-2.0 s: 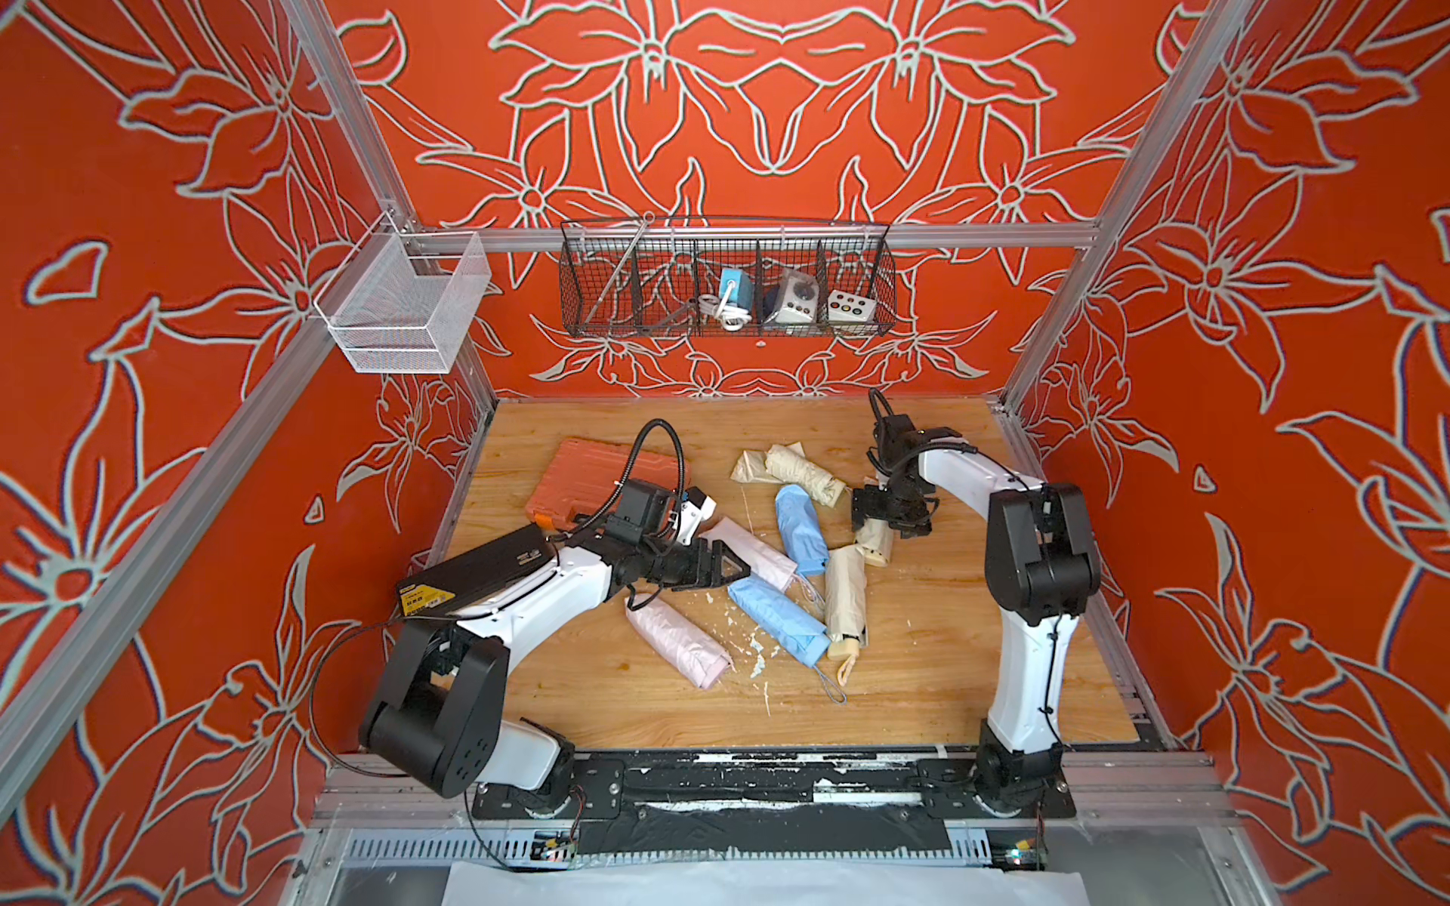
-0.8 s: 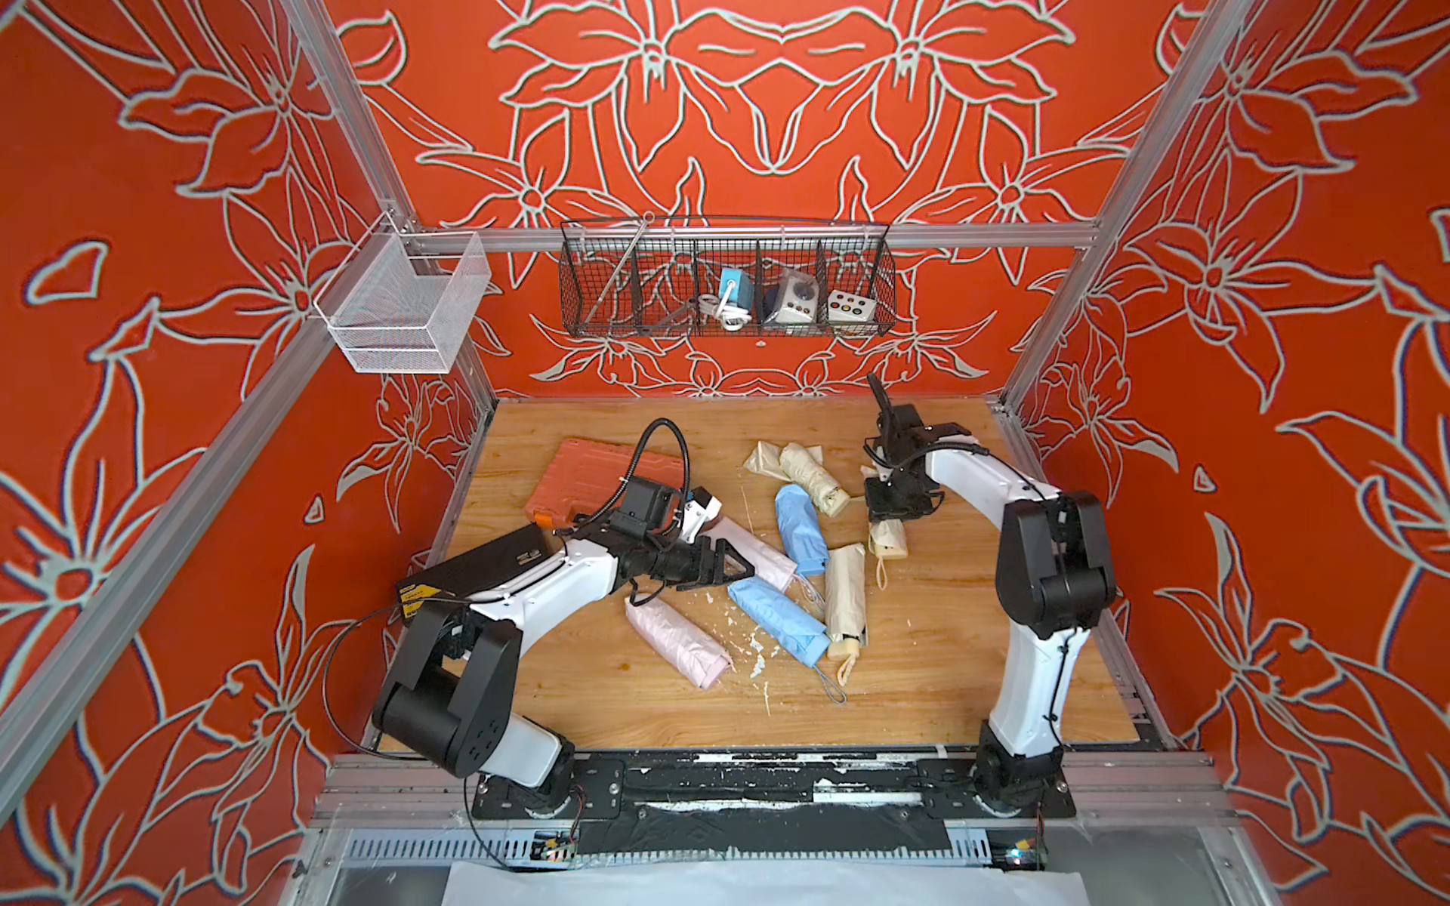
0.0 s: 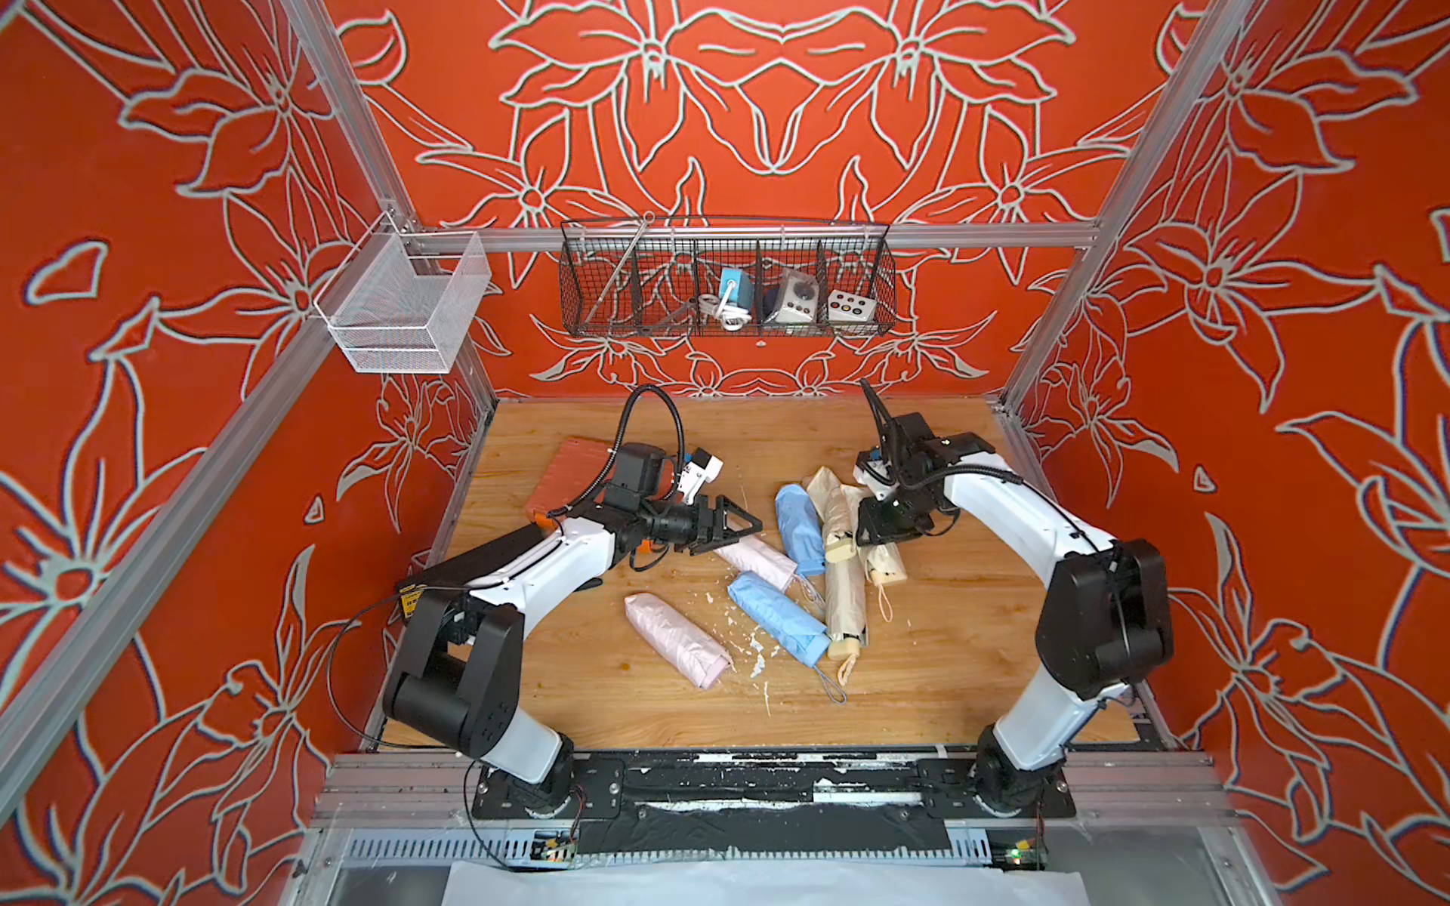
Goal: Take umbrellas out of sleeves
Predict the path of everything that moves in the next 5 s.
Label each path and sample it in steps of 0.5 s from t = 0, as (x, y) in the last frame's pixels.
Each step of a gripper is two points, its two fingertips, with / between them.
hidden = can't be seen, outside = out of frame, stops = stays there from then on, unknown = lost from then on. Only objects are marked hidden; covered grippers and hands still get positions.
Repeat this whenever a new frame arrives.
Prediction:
beige folded umbrella: (877, 539) (899, 553) (897, 505) (902, 510) (922, 517) (909, 524) (849, 530) (826, 539) (822, 544) (818, 553) (807, 559)
beige umbrella sleeve: (874, 535) (897, 548) (897, 501) (899, 505) (919, 512) (907, 520) (845, 527) (822, 537) (818, 541) (811, 551) (800, 557)
beige folded umbrella: (838, 523) (843, 519) (841, 492) stops
beige umbrella sleeve: (827, 496) (827, 494) (804, 471) stops
robot's left gripper: (739, 538)/(760, 527) (738, 541)/(759, 531) (734, 554)/(757, 542) (734, 558)/(757, 547) (733, 563)/(755, 551) (731, 559)/(754, 547) (736, 534)/(757, 524) (753, 532)/(770, 526) (770, 536)/(782, 532) stops
robot's right gripper: (859, 542)/(878, 539) (884, 557)/(905, 555) (886, 510)/(906, 509) (883, 530)/(921, 530) (898, 536)/(918, 537) (923, 521)/(945, 523) (839, 542)/(853, 528) (839, 569)/(842, 547) (835, 575)/(837, 553) (831, 579)/(831, 556) (824, 584)/(824, 561)

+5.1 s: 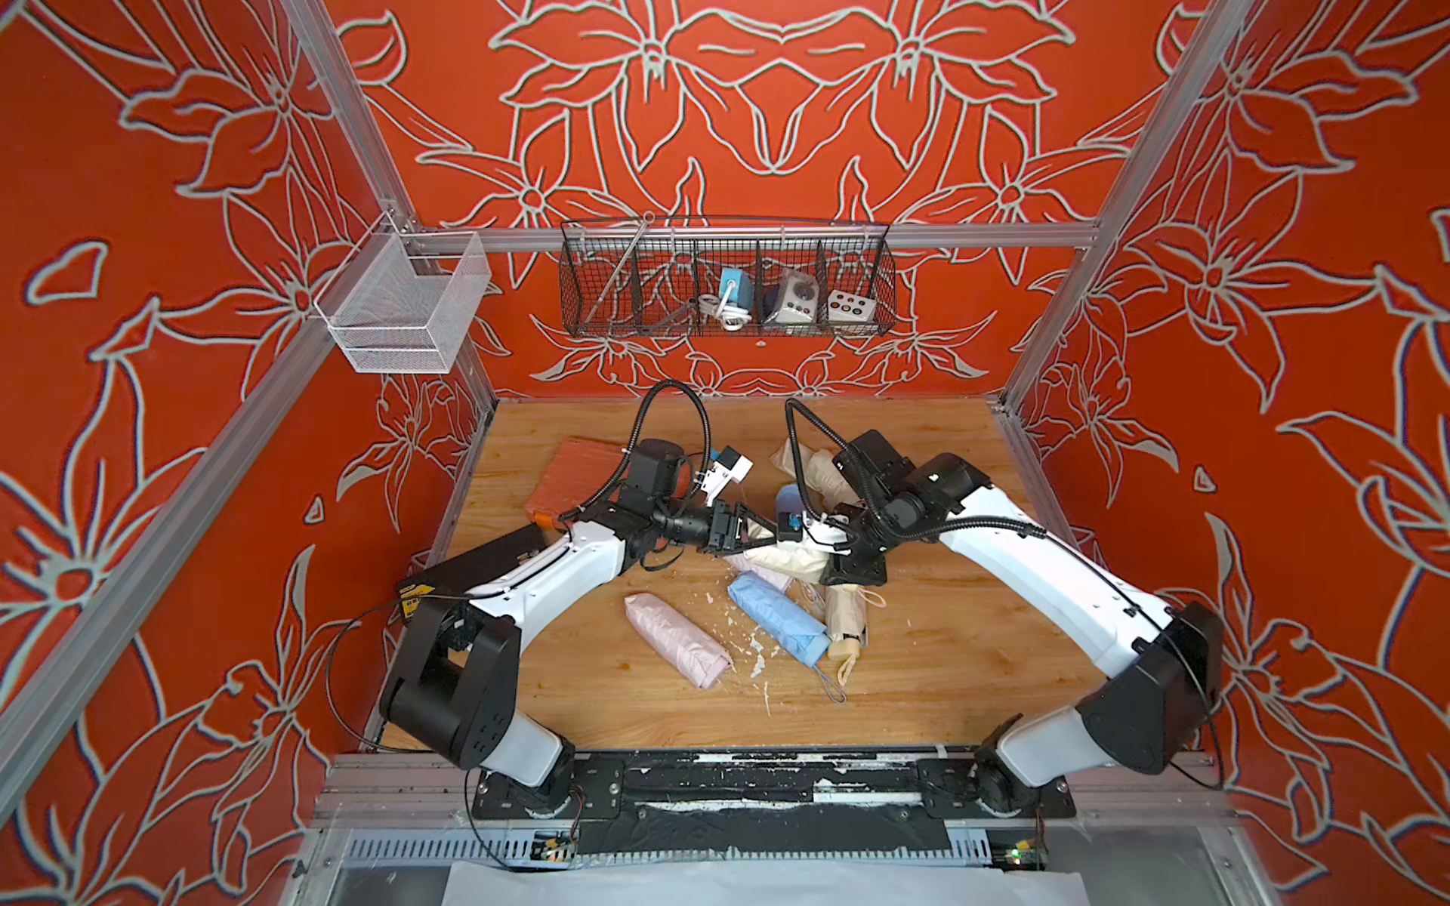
beige folded umbrella: (804, 559) (797, 559) (797, 550) (793, 533) (806, 509) stops
beige umbrella sleeve: (797, 557) (791, 557) (791, 548) (786, 531) (799, 507) (801, 502) (802, 501) (802, 503) stops
robot's left gripper: (769, 543)/(782, 538) (775, 541)/(778, 539) (772, 536)/(776, 534) (761, 523)/(765, 520) (769, 501)/(771, 497) (774, 492)/(775, 486) (777, 496)/(778, 491) (777, 496)/(778, 491) (777, 499)/(778, 493) (774, 492)/(775, 487) (767, 496)/(770, 481)
robot's right gripper: (822, 582)/(821, 559) (819, 579)/(819, 550) (813, 566)/(819, 524) (858, 492)/(896, 473) (869, 500)/(877, 522) (870, 502)/(874, 521) (861, 500)/(866, 520) (852, 498)/(856, 518) (848, 504)/(851, 523) (842, 500)/(844, 516) (837, 505)/(839, 519)

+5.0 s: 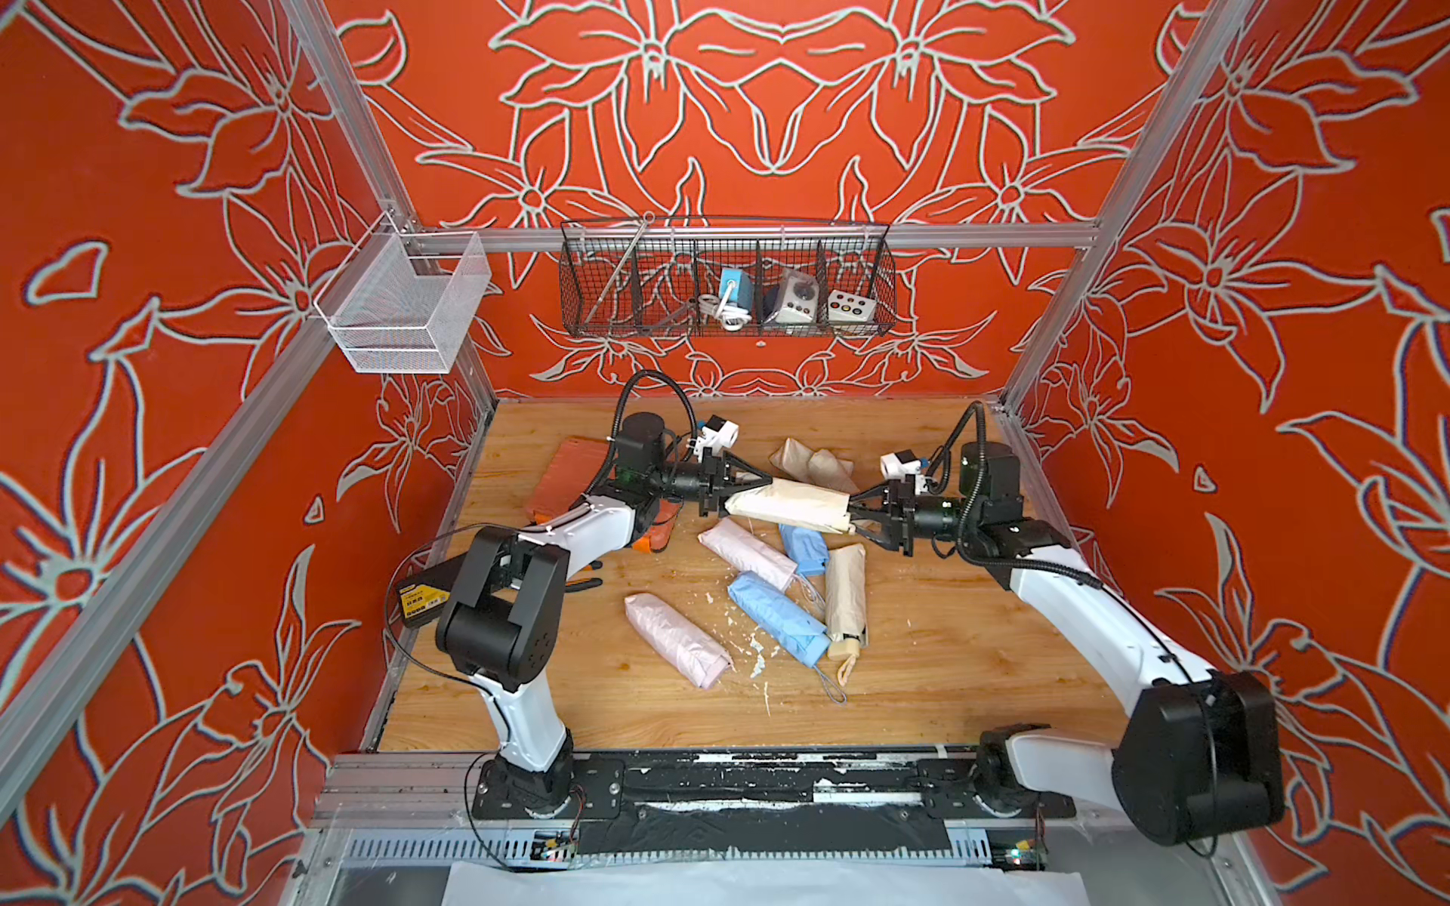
beige folded umbrella: (800, 507) (800, 507) (802, 507) (804, 507) (804, 507) (804, 507) (807, 507) (821, 502) (865, 484) (923, 469) (949, 478)
beige umbrella sleeve: (791, 505) (789, 505) (793, 505) (795, 505) (795, 505) (795, 505) (780, 504) (747, 497) (742, 489) (825, 508) (905, 544)
robot's left gripper: (767, 496)/(770, 481) (747, 491)/(750, 477) (744, 497)/(748, 481) (745, 505)/(749, 491) (749, 511)/(753, 498) (748, 515)/(750, 509) (740, 509)/(741, 508) (710, 492)/(710, 491) (687, 488)/(687, 487) (794, 479)/(794, 478) (899, 537)/(900, 536)
robot's right gripper: (837, 505)/(839, 519) (840, 506)/(842, 520) (845, 504)/(846, 519) (846, 505)/(848, 519) (846, 503)/(848, 518) (846, 499)/(848, 514) (846, 501)/(848, 516) (851, 501)/(854, 516) (905, 473)/(914, 485) (954, 465)/(968, 477) (973, 466)/(988, 479)

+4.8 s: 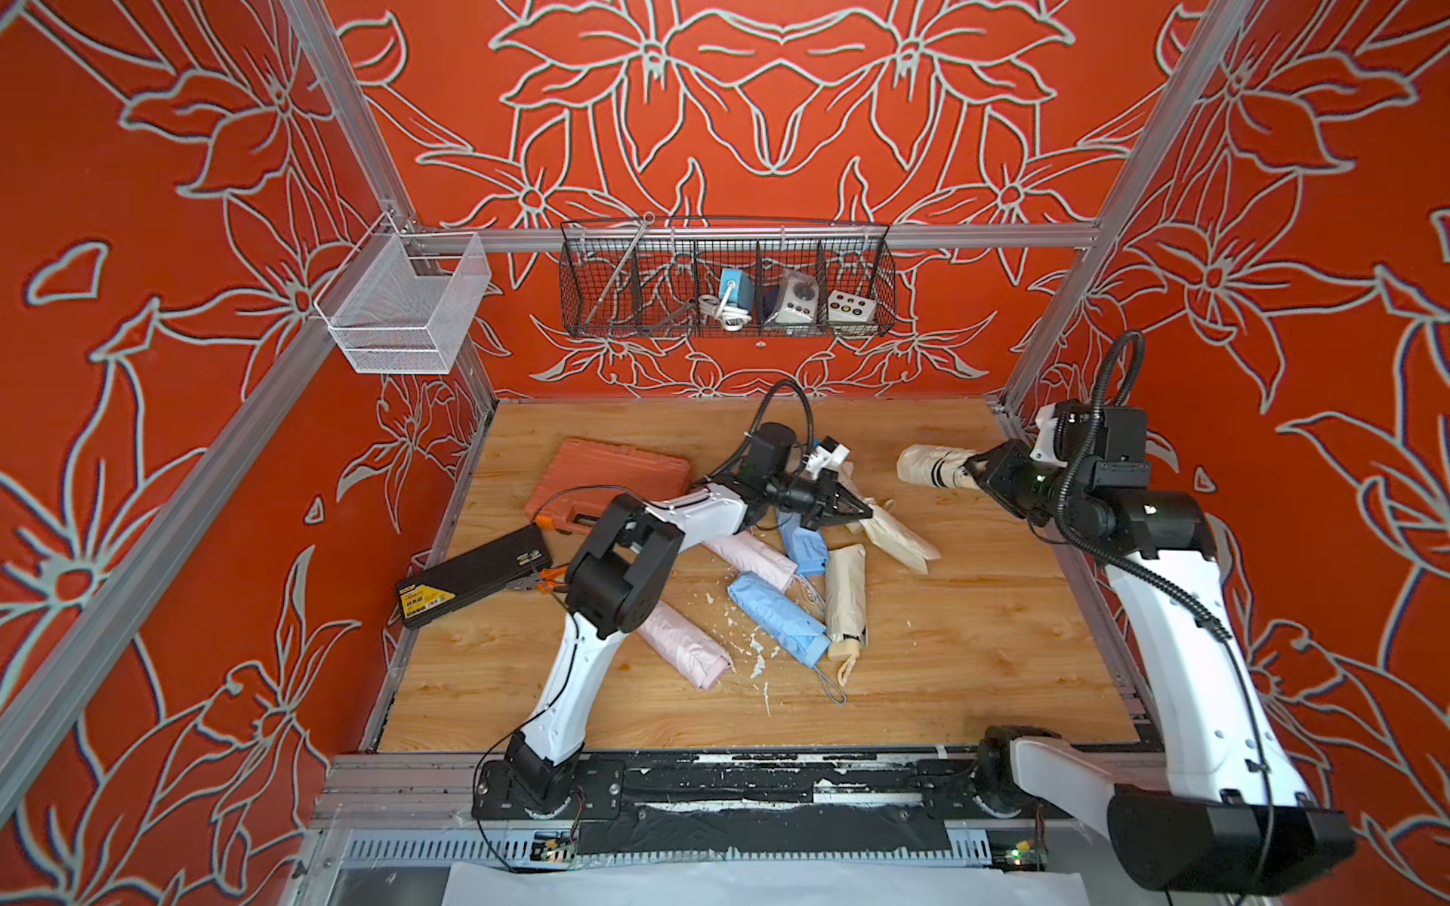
beige folded umbrella: (947, 469) (953, 492) (955, 511) (938, 527) (921, 541) (923, 530) (933, 505) stops
beige umbrella sleeve: (897, 537) (916, 554) (924, 565) (922, 566) (917, 562) (917, 539) (922, 505) stops
robot's left gripper: (872, 515)/(873, 514) (893, 540)/(896, 538) (877, 546)/(897, 535) (866, 523)/(899, 512) (844, 492)/(875, 480) (763, 493)/(792, 480) (744, 508)/(773, 492) (735, 520)/(764, 502) (729, 530)/(758, 512) (721, 549)/(751, 534) (714, 576)/(744, 561)
robot's right gripper: (969, 462)/(984, 474) (972, 486)/(987, 498) (974, 501)/(990, 514) (956, 522)/(969, 535) (950, 545)/(961, 560) (959, 534)/(968, 548) (961, 508)/(969, 522) (948, 531)/(968, 556) (963, 503)/(1005, 539) (890, 560)/(936, 581) (850, 612)/(899, 624)

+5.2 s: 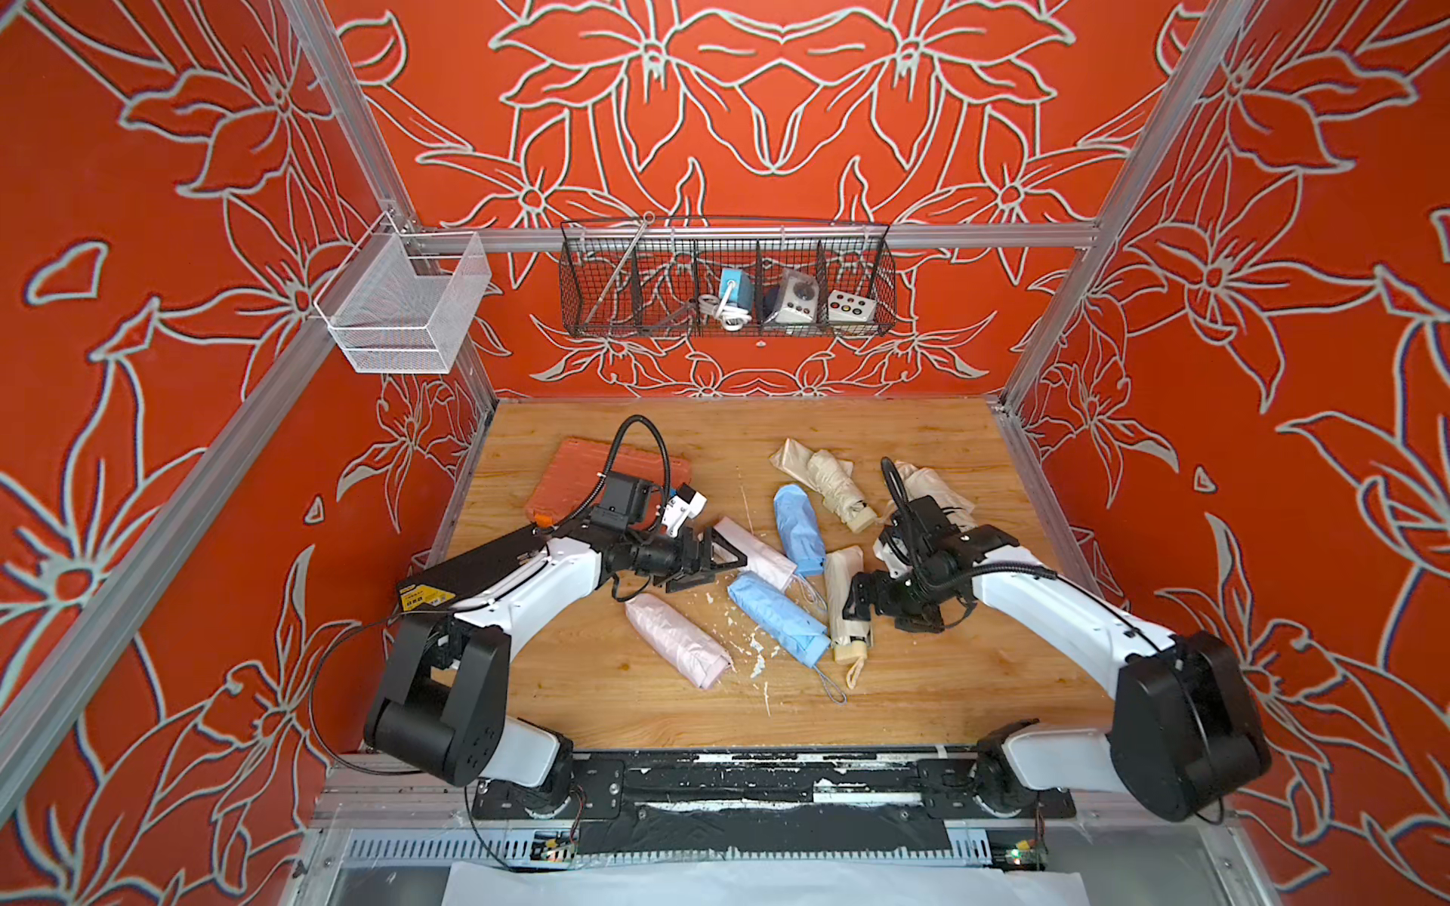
beige sleeved umbrella: (847, 602) (847, 602) (847, 604) (847, 605) (857, 606) (854, 593) (832, 571) (816, 571) (808, 574) (807, 573) (803, 563)
robot's left gripper: (715, 577)/(744, 562) (721, 604)/(751, 588) (721, 604)/(751, 588) (721, 605)/(751, 589) (721, 605)/(751, 589) (725, 591)/(754, 579) (748, 551)/(773, 551) (764, 528)/(782, 532) (777, 533)/(790, 532) stops
robot's right gripper: (845, 615)/(895, 624) (827, 607)/(876, 609) (831, 608)/(877, 607) (831, 612)/(877, 608) (846, 614)/(874, 610) (844, 606)/(867, 602) (814, 577)/(829, 573) (801, 583)/(813, 580) (794, 586)/(806, 582) (788, 588)/(800, 584) (786, 578)/(807, 574)

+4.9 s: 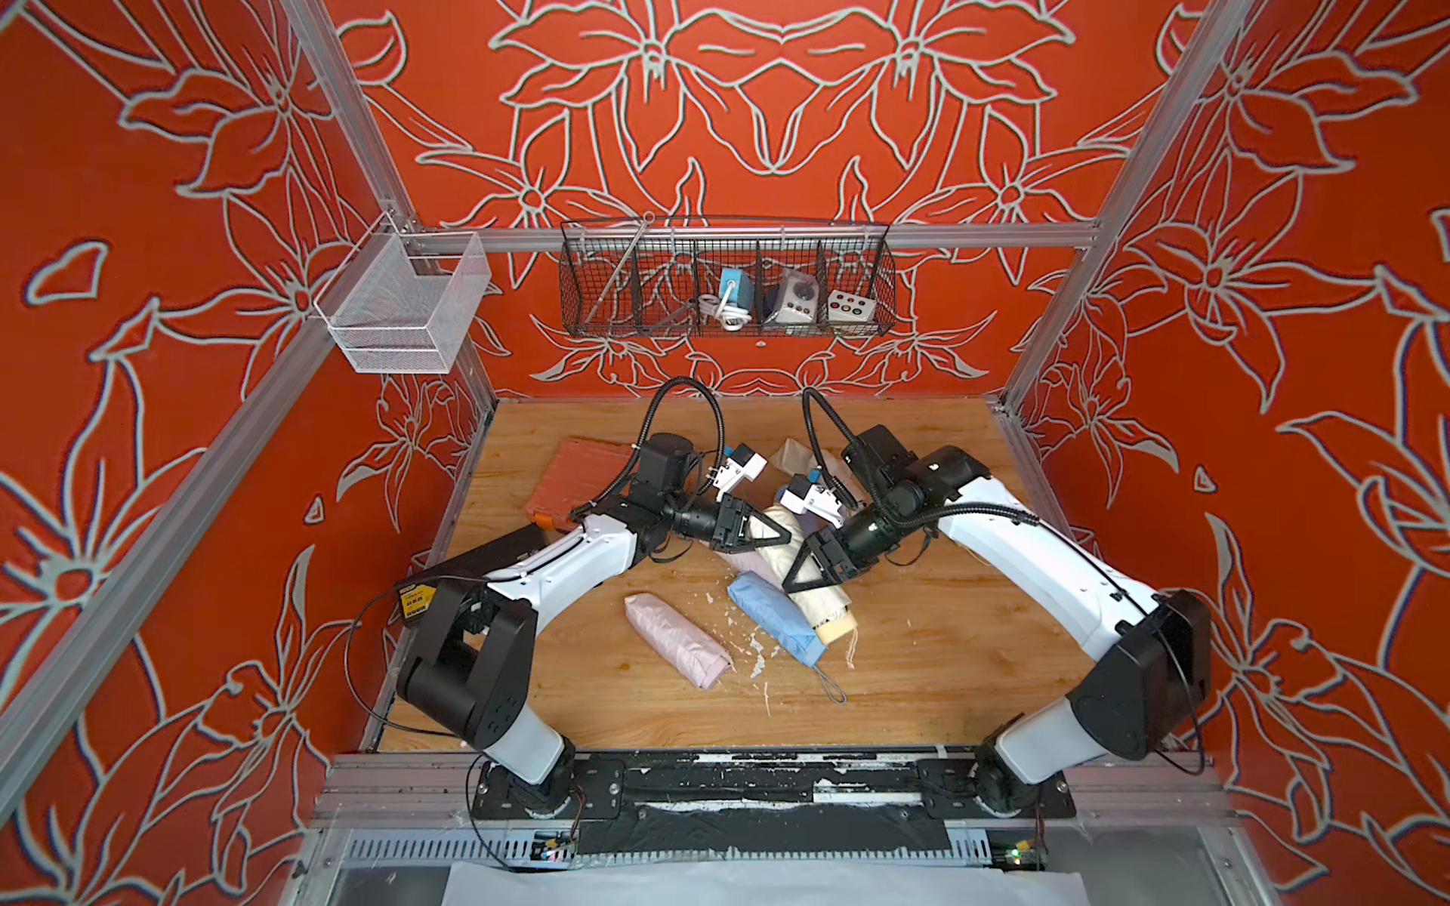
beige sleeved umbrella: (807, 573) (786, 523) stops
robot's left gripper: (784, 541)/(787, 538) (759, 504)/(763, 495) (751, 503)/(751, 491) (749, 509)/(750, 496) (749, 508)/(750, 496) (749, 508)/(750, 496) (751, 508)/(751, 496) (750, 506)/(750, 494) (750, 515)/(752, 492) (734, 514)/(739, 491) (734, 512)/(736, 502)
robot's right gripper: (786, 588)/(805, 581) (835, 504)/(862, 523) (834, 531)/(852, 559) (821, 510)/(833, 537) (817, 512)/(825, 538) (815, 512)/(822, 536) (808, 511)/(816, 534) (806, 509)/(810, 522) (808, 510)/(811, 522) (820, 512)/(823, 523) (825, 513)/(829, 524)

